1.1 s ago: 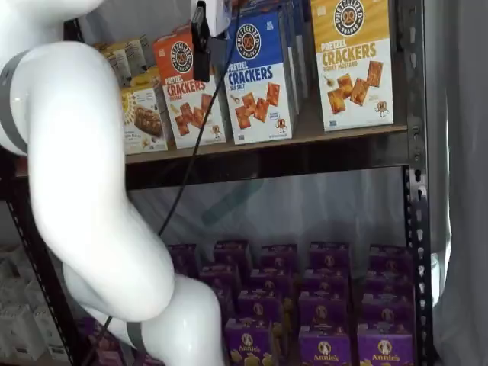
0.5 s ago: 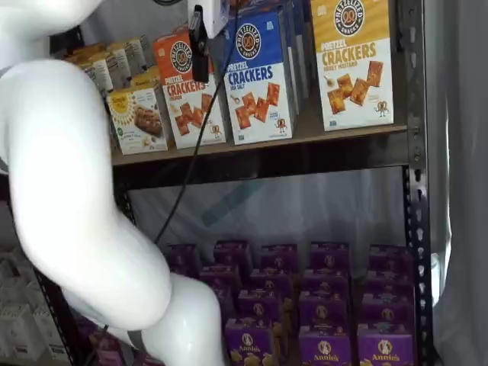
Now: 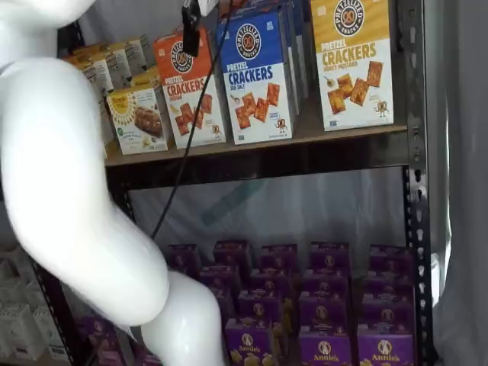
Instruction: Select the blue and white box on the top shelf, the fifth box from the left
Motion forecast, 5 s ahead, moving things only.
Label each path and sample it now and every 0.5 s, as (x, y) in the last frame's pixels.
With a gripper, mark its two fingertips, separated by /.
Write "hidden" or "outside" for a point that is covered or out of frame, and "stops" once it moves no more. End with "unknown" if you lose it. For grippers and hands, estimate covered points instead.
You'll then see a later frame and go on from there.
black gripper: (191, 56)/(208, 40) (201, 41)/(216, 26) (218, 39)/(231, 22) (231, 40)/(243, 22) (238, 42)/(248, 23) (240, 44)/(249, 25) (241, 47)/(250, 29) (240, 54)/(249, 35) (240, 60)/(249, 43) (241, 62)/(248, 47) (241, 62)/(248, 47)

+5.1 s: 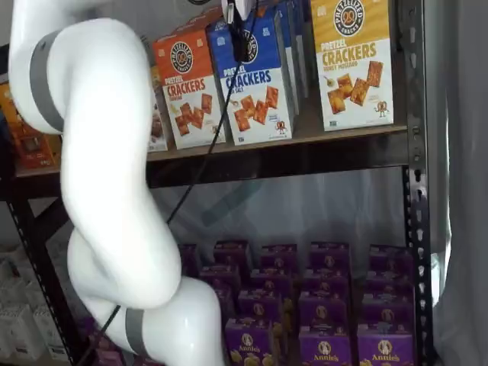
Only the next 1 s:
blue and white cracker box: (254, 79) (252, 81) (244, 93)
black gripper: (241, 62)/(248, 47) (238, 61)/(246, 47) (229, 70)/(238, 56)

